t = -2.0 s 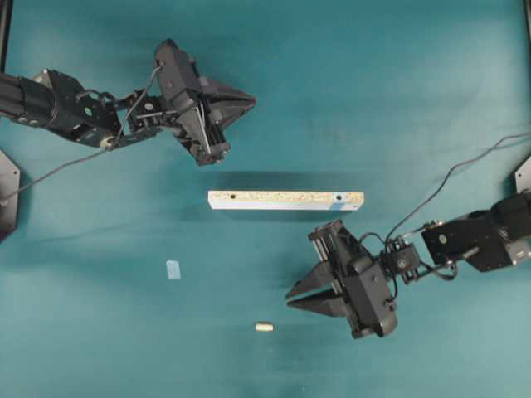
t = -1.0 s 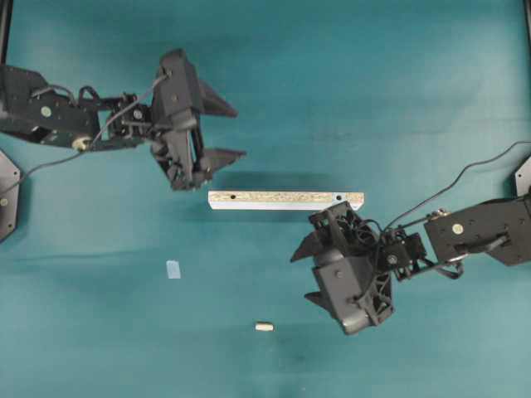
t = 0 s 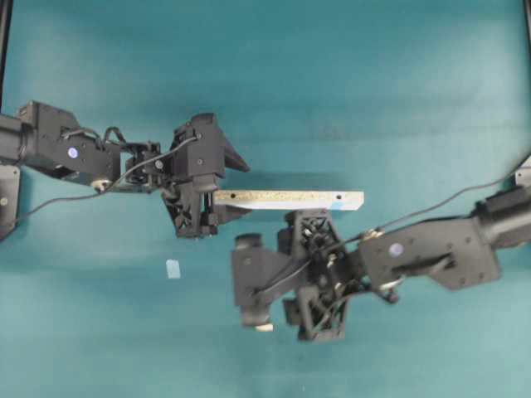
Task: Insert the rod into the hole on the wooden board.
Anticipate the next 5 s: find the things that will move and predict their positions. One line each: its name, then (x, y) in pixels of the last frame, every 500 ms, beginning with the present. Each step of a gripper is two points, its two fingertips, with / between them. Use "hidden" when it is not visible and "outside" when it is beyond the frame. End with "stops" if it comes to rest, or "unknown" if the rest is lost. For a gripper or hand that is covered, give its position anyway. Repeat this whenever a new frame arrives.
robot's left gripper: (244, 164)/(248, 216) (249, 178)/(249, 231) (249, 181)/(249, 232) (249, 181)/(249, 232) (249, 181)/(249, 232) (249, 181)/(249, 232) (249, 185)/(248, 237) stops
robot's right gripper: (273, 309)/(273, 260) (249, 333)/(255, 284) (241, 342)/(248, 295) (239, 343)/(246, 296) (243, 345)/(249, 305) (242, 345)/(247, 306) (240, 340)/(244, 313) (240, 341)/(243, 315) (243, 332)/(243, 325) (242, 331)/(243, 324) (225, 312)/(226, 304)

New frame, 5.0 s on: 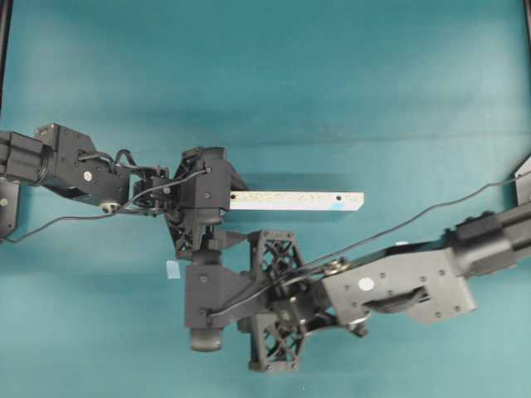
short wooden dowel rod: hidden hidden (284, 224) (298, 201) (303, 198) (312, 196) (326, 184) (336, 177) (328, 190) (327, 195) (329, 196)
robot's left gripper: (247, 188)/(245, 239) (244, 178)/(245, 229) (243, 183)/(244, 226) (243, 190)/(242, 228) (242, 185)/(241, 212) (240, 191)/(240, 208) (240, 192)/(240, 208) (239, 193)/(239, 209) (239, 193)/(239, 209) stops
robot's right gripper: (226, 311)/(227, 303) (241, 285)/(241, 277) (279, 227)/(279, 220) (295, 201)/(294, 194) (301, 201)/(301, 194) (310, 200)/(309, 193) (329, 184)/(329, 178) (340, 183)/(340, 177) (326, 196)/(325, 190) (328, 197)/(327, 191) (330, 198)/(330, 192)

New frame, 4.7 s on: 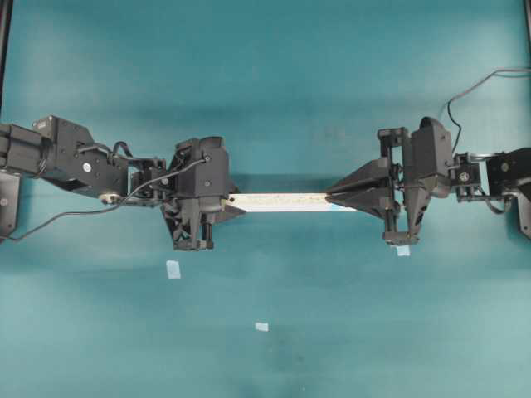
robot's left gripper: (238, 196)/(238, 213) (238, 197)/(238, 214) (238, 199)/(238, 215) (238, 200)/(238, 216) (238, 200)/(238, 216) (237, 200)/(238, 217) (238, 200)/(238, 217) (238, 200)/(238, 217) (237, 201)/(237, 217) (237, 200)/(237, 217) (235, 196)/(235, 223)
robot's right gripper: (330, 198)/(329, 192) (331, 198)/(330, 192) (331, 196)/(331, 190) (333, 196)/(333, 190) (345, 197)/(345, 191) (344, 199)/(344, 193) (344, 205)/(344, 199) (345, 205)/(345, 199) (341, 216)/(341, 189) (341, 215)/(340, 181) (343, 210)/(342, 175)

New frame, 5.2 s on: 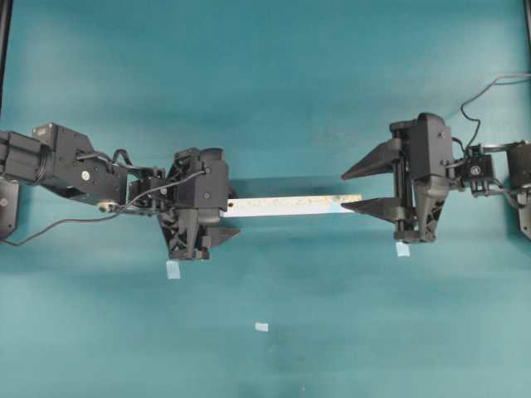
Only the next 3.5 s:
robot's left gripper: (234, 191)/(234, 236) (230, 185)/(230, 230) (220, 179)/(221, 225) (198, 171)/(198, 218) (181, 168)/(180, 215) (179, 169)/(179, 216) (182, 165)/(182, 212) (174, 165)/(174, 212)
robot's right gripper: (343, 210)/(342, 175) (346, 210)/(345, 175) (374, 201)/(374, 166) (400, 194)/(400, 159) (401, 194)/(401, 159) (401, 195)/(402, 160) (375, 197)/(377, 162) (389, 192)/(389, 157)

